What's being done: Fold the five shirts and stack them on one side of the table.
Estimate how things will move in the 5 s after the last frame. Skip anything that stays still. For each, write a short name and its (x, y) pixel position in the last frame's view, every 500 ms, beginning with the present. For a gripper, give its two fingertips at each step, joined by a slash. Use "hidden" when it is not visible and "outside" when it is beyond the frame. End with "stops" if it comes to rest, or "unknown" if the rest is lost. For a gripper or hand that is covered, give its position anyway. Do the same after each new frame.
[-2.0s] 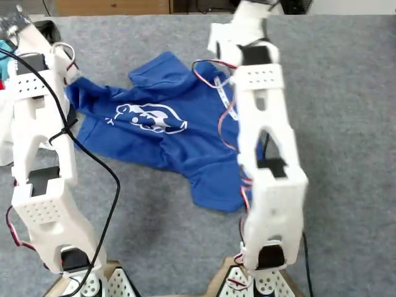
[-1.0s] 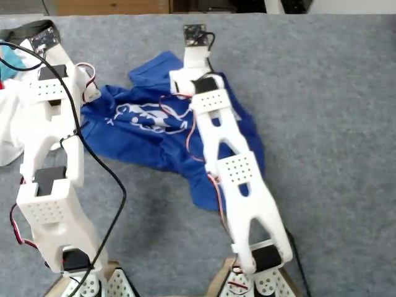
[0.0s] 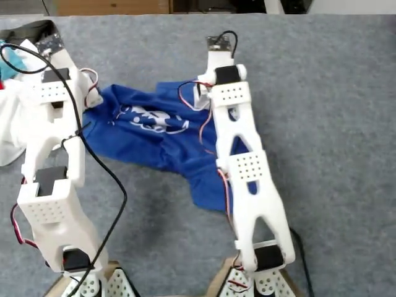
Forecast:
blue printed T-shirt: (183, 135) (184, 135) (184, 135) (184, 135) (184, 135) (184, 134) (187, 125) (190, 114) (197, 99) (217, 111) (199, 136)
left gripper: (85, 112)/(88, 109) (95, 119)/(98, 116) (97, 121)/(100, 118) (97, 121)/(100, 118) (97, 121)/(100, 118) (97, 120)/(100, 117) (97, 119)/(100, 116) (93, 88)/(96, 85) (74, 42)/(79, 38) (2, 36)/(9, 31) (30, 37)/(35, 33)
right gripper: (216, 112)/(211, 113) (217, 88)/(200, 84) (212, 95)/(196, 90) (213, 98)/(203, 96) (215, 100)/(209, 99) (216, 92)/(211, 91) (224, 67)/(220, 66) (255, 37)/(249, 36) (306, 12)/(299, 12) (391, 24)/(384, 22) (345, 15)/(338, 14)

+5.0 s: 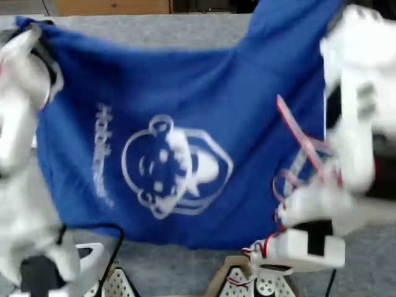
blue printed T-shirt: (199, 136) (197, 117) (195, 98) (195, 108) (195, 118) (196, 127) (196, 134) stops
left gripper: (30, 37)/(35, 33) (48, 50)/(53, 47) (67, 64)/(71, 60) (67, 67)/(71, 64) (68, 71)/(72, 67) (72, 80)/(76, 76) (86, 108)/(89, 105) (87, 132)/(90, 129) (91, 147)/(100, 144) (87, 150)/(103, 148) (86, 150)/(102, 149)
right gripper: (345, 15)/(338, 14) (323, 21)/(317, 19) (301, 27)/(296, 25) (299, 50)/(294, 49) (297, 74)/(292, 74) (293, 100)/(288, 99) (285, 124)/(280, 124) (285, 116)/(280, 116) (283, 126)/(278, 127) (273, 145)/(269, 147) (270, 160)/(265, 162)

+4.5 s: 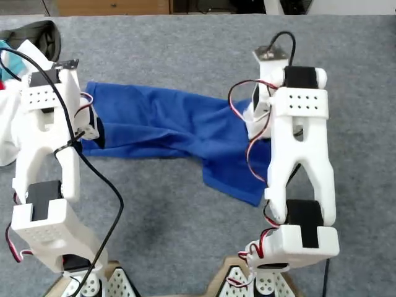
blue printed T-shirt: (194, 134) (194, 135) (193, 135) (193, 137) (193, 137) (194, 133) (195, 128) stops
left gripper: (87, 150)/(103, 148) (86, 150)/(102, 149) (86, 150)/(102, 150) (80, 129)/(99, 127) (79, 111)/(98, 106) (80, 109)/(99, 104) (82, 111)/(100, 106) (85, 115)/(104, 110) (87, 121)/(106, 116) (74, 133)/(93, 130) (71, 153)/(92, 153)
right gripper: (273, 145)/(269, 147) (270, 160)/(265, 162) (267, 175)/(262, 176) (271, 149)/(254, 152) (271, 126)/(255, 127) (273, 116)/(259, 115) (278, 107)/(264, 105) (283, 99)/(269, 97) (291, 96)/(276, 94) (292, 115)/(276, 115) (272, 150)/(256, 155)

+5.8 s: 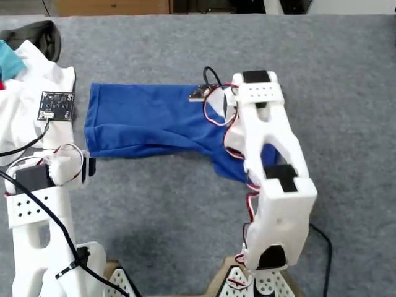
right gripper: (254, 153)/(238, 159) (250, 146)/(235, 152) (246, 147)/(231, 153) (246, 145)/(232, 151) (248, 142)/(234, 148) (246, 144)/(232, 151) (246, 136)/(231, 142) (240, 148)/(226, 154) (241, 148)/(227, 154) (249, 141)/(235, 147) (254, 132)/(241, 138)

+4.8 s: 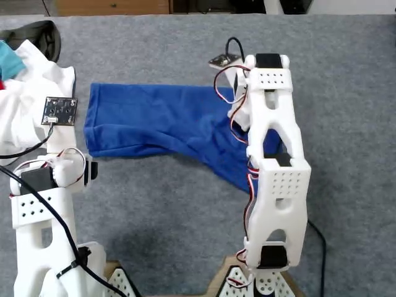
right gripper: (257, 128)/(243, 135) (250, 137)/(236, 144) (248, 135)/(235, 141) (258, 126)/(244, 133) (258, 126)/(245, 133) (250, 133)/(238, 139) (257, 124)/(248, 128) (263, 115)/(257, 119) (268, 107)/(257, 113) (257, 154)/(242, 161) (245, 193)/(231, 200)

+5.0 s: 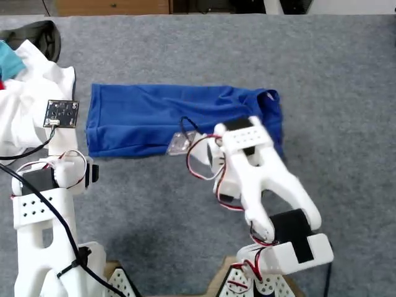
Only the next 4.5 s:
right gripper: (245, 193)/(231, 200) (247, 186)/(233, 194) (255, 164)/(241, 172) (259, 151)/(246, 158) (259, 150)/(246, 157) (254, 157)/(240, 164) (237, 179)/(223, 187) (241, 176)/(228, 184) (240, 179)/(229, 185) (239, 180)/(234, 183)

